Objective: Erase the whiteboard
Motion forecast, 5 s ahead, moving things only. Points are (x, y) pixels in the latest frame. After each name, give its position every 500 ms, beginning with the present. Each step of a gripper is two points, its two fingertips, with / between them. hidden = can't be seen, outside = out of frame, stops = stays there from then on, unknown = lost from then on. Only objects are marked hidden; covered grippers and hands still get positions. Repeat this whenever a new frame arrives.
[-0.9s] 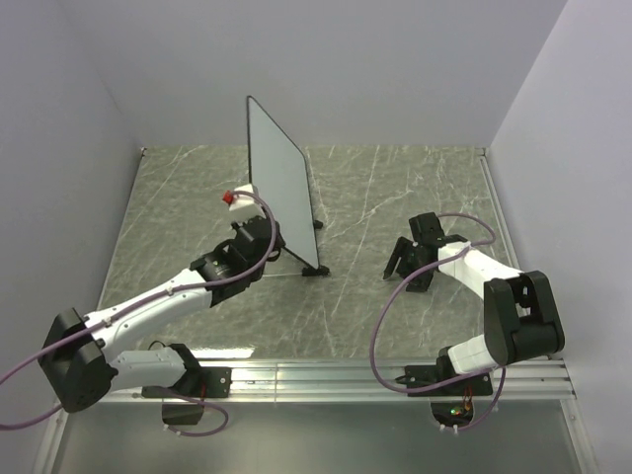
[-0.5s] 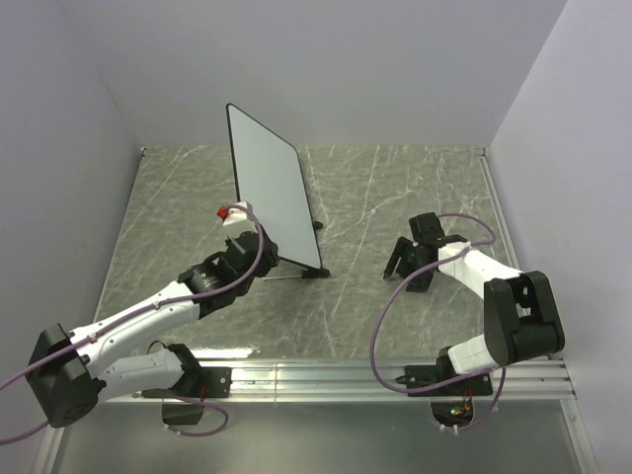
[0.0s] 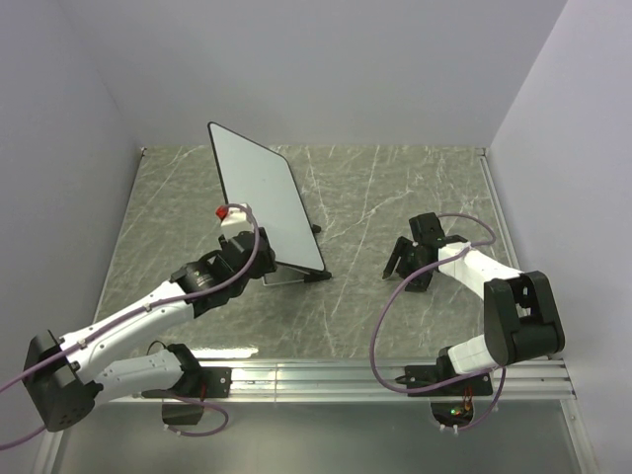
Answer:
black-framed whiteboard on stand: (266, 202) (268, 201) (273, 199) (286, 196) (288, 201) (271, 219) (265, 224) (270, 229) stops
robot's left gripper: (254, 256)/(273, 252) (253, 252)/(273, 249) (258, 248)/(274, 246) (270, 228)/(270, 228) (264, 240)/(264, 240) (246, 264)/(256, 264) (236, 275)/(250, 274) (233, 272)/(257, 271) (242, 274)/(268, 277) (227, 272)/(255, 275) (255, 219)/(291, 226)
robot's right gripper: (384, 275)/(405, 287) (383, 274)/(404, 286) (383, 273)/(403, 286) (382, 273)/(403, 285) (382, 272)/(402, 284) (382, 272)/(402, 284) (382, 271)/(402, 284) (382, 271)/(402, 284) (382, 271)/(402, 284) (382, 271)/(402, 283) (372, 193)/(398, 207)

